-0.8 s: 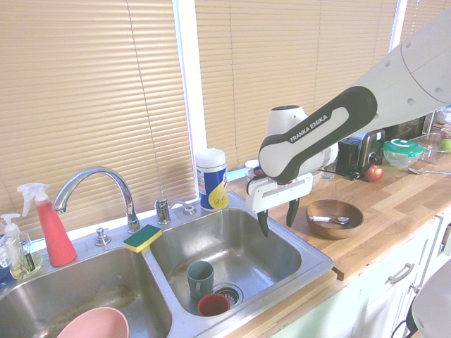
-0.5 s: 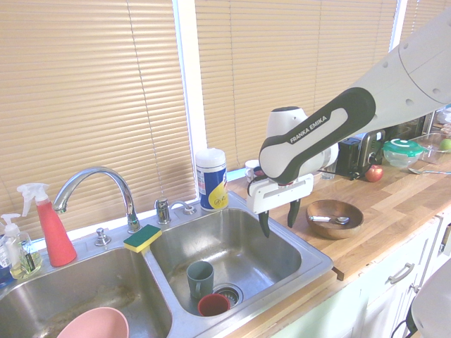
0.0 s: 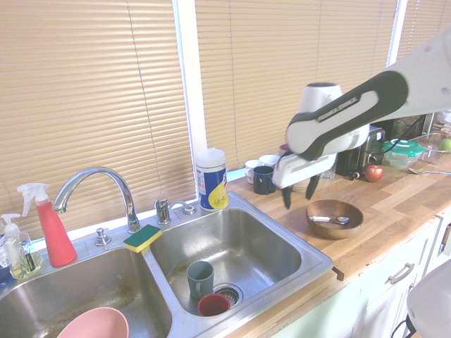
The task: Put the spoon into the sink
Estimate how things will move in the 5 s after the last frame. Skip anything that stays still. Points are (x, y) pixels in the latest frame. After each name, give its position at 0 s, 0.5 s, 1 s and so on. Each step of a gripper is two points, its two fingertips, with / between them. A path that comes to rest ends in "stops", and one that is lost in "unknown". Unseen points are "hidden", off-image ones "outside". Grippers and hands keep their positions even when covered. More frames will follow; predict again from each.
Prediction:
metal spoon: (329, 220) (329, 220) (329, 220) (329, 220) (329, 220) (329, 220) (329, 220) (329, 220) (328, 218) (327, 215) (323, 194)
robot gripper: (288, 208)/(308, 199) (318, 207)/(336, 199) (328, 214)/(335, 202) (334, 220)/(333, 205) (332, 225)/(328, 209) (328, 228)/(323, 212) (330, 229)/(325, 215) (328, 228)/(326, 221) (327, 224)/(325, 219) (325, 220)/(324, 216) (319, 200)/(319, 196)

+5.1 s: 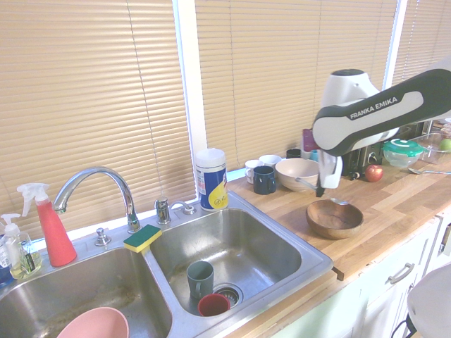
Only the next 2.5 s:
metal spoon: (322, 192) (280, 213) (233, 230) (224, 254) (222, 269) (224, 275)
robot gripper: (319, 197)/(319, 194) (276, 218)/(277, 215) (230, 234)/(230, 231) (222, 259)/(223, 254) (219, 274)/(221, 270) (220, 278)/(222, 275)

